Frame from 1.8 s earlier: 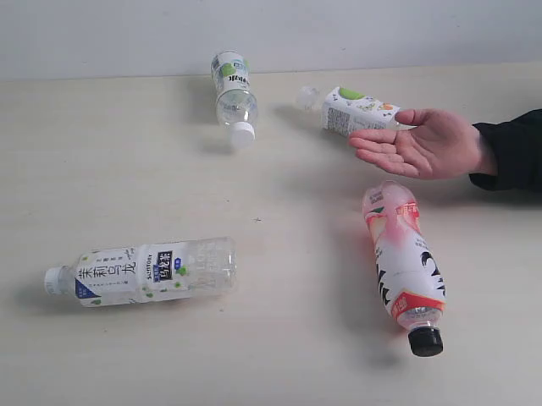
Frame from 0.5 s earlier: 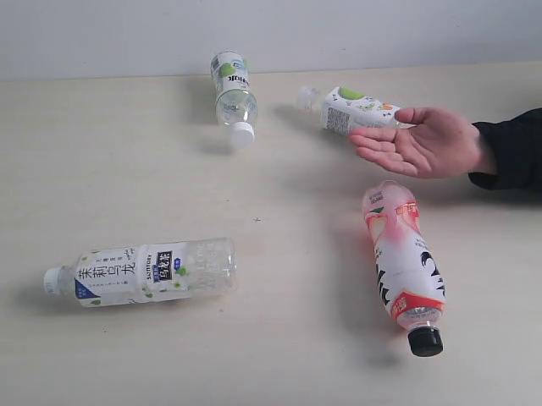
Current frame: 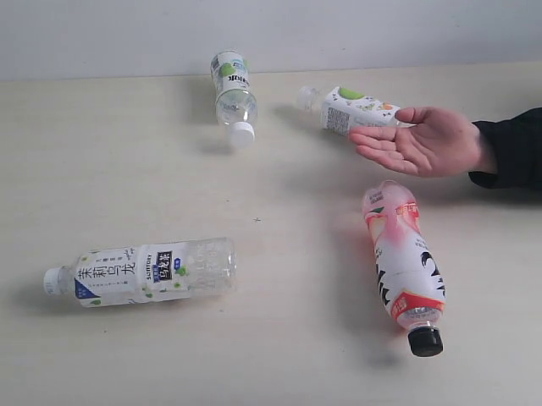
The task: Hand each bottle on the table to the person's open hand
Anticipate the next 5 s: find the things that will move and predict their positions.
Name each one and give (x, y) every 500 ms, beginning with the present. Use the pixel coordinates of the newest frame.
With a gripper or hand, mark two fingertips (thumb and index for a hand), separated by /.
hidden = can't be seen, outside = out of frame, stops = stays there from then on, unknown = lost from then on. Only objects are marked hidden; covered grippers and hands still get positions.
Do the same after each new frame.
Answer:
white-label oolong tea bottle: (146, 271) (146, 271) (146, 271) (146, 271) (146, 271) (144, 273) (145, 272) (189, 236) (277, 176) (395, 102) (429, 88)
robot's left gripper: outside (68, 151)/(68, 151) (88, 216)/(73, 290) (125, 222)/(115, 304) (136, 247)/(126, 325) (141, 263)/(135, 313) (128, 266)/(125, 317) (142, 222)/(171, 262) (249, 218)/(302, 239) (388, 74)/(457, 45) (455, 129)/(504, 90)

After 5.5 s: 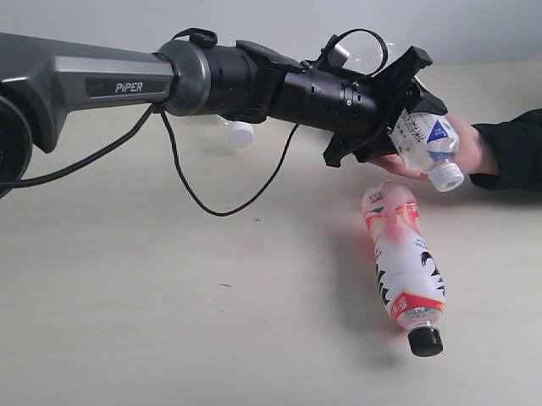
white-label oolong tea bottle: (406, 115) (396, 120) (391, 117) (394, 118) (412, 117) (429, 115) (454, 107) (490, 84) hidden hidden hidden
person's hand: (394, 120)/(352, 135) (395, 120)/(353, 135) (395, 114)/(353, 131) (396, 113)/(355, 131) (402, 110)/(362, 124) (408, 106)/(368, 118) (427, 96)/(390, 103) (483, 68)/(449, 69) outside outside outside
robot's left gripper: (433, 157)/(475, 121) (416, 161)/(459, 131) (404, 155)/(450, 130) (407, 156)/(453, 131) (406, 165)/(461, 136) (404, 155)/(470, 122) (433, 114)/(447, 108) (409, 103)/(410, 103) (286, 133)/(287, 133) (134, 143)/(134, 144) (32, 192)/(32, 193)

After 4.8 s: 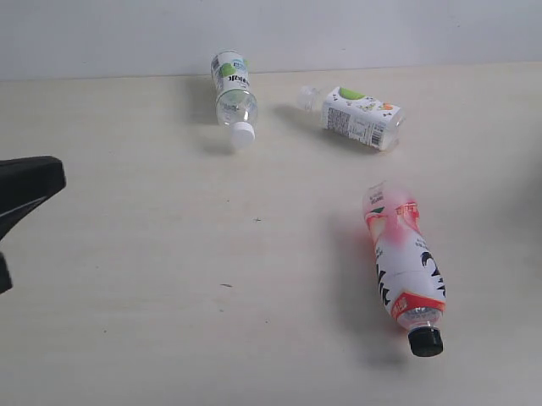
person's hand: outside (451, 79)/(410, 101) (422, 88)/(395, 94) (398, 93)/(370, 98) (389, 104)/(362, 110) (386, 111)/(360, 115) (387, 112)/(363, 117) (387, 113)/(363, 118) (386, 115)/(361, 120) (386, 117)/(359, 123) (386, 119)/(356, 130)
robot's left gripper: (62, 176)/(63, 176) (36, 225)/(36, 226) (40, 234)/(41, 235) (41, 235)/(41, 236) (41, 235)/(41, 236) (41, 235)/(41, 236) (40, 235)/(41, 236) (35, 224)/(35, 224) (1, 176)/(2, 176) (116, 21)/(117, 21) outside

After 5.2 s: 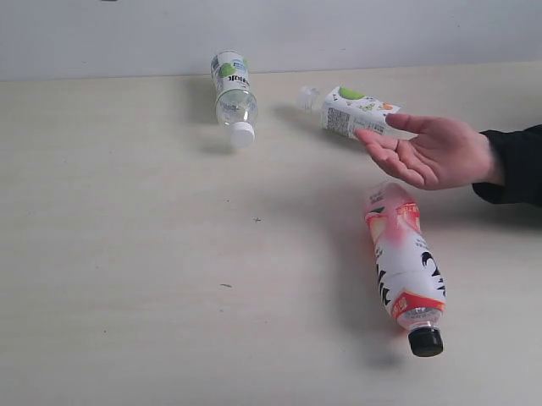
clear bottle with green lime label: (235, 96) (235, 96) (235, 96) (235, 96) (235, 96) (235, 96) (235, 96) (231, 97) (223, 98) (207, 101) (192, 103)
robot's left gripper: outside (147, 37)/(148, 37) (199, 51)/(200, 51) (225, 56)/(259, 53) (225, 74)/(278, 70) (225, 81)/(277, 77) (225, 90)/(276, 87) (233, 93)/(267, 92) (226, 95)/(261, 95) (212, 80)/(250, 80) (203, 81)/(245, 83)

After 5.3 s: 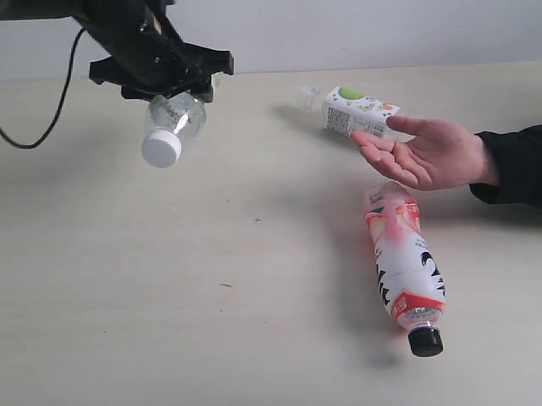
clear bottle with green lime label: (183, 105) (261, 101) (339, 97) (417, 93) (420, 111) (424, 128) (437, 124) (425, 117) (397, 127) (414, 140) (420, 157)
person's hand: (387, 122)/(352, 134) (388, 123)/(353, 136) (389, 124)/(353, 138) (390, 125)/(354, 140) (390, 126)/(355, 142) (390, 127)/(356, 143) (391, 129)/(358, 145) (394, 131)/(361, 148) (396, 130)/(362, 145) (392, 128)/(358, 144) (391, 133)/(356, 150)
robot's left gripper: (178, 98)/(223, 98) (233, 92)/(287, 84) (375, 91)/(434, 54) (416, 77)/(487, 61) (422, 80)/(493, 79) (422, 126)/(486, 120) (437, 107)/(506, 115) (472, 94)/outside (396, 80)/(463, 77) (418, 148)/(481, 138) (417, 155)/(478, 146)

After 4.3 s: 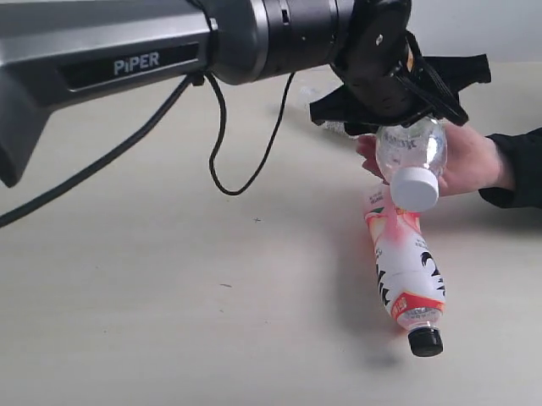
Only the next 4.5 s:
clear bottle with green lime label: (411, 132) (418, 153) (421, 157) (426, 152) hidden hidden hidden hidden hidden hidden
person's hand: (392, 126)/(358, 140) (391, 132)/(357, 148) (390, 133)/(355, 152) (392, 130)/(359, 147) outside outside outside outside outside (540, 123)/(537, 140)
robot's left gripper: (400, 125)/(464, 114) (417, 155)/(478, 146) (408, 153)/(488, 143) (401, 145)/(498, 138) (401, 84)/(512, 78) (400, 66)/(405, 67) (355, 92)/(356, 93) (188, 142)/(188, 143) outside outside

